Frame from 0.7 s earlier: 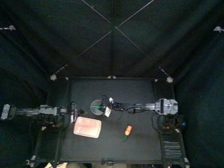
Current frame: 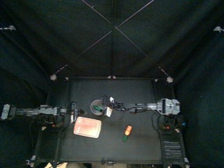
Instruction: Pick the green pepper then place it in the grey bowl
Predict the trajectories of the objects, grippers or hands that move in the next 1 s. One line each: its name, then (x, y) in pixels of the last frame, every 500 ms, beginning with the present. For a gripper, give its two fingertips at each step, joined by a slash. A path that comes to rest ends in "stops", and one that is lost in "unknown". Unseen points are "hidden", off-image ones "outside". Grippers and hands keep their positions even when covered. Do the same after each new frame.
right gripper: (98, 112)/(101, 103) (112, 110)/(113, 103) (118, 113)/(119, 106)

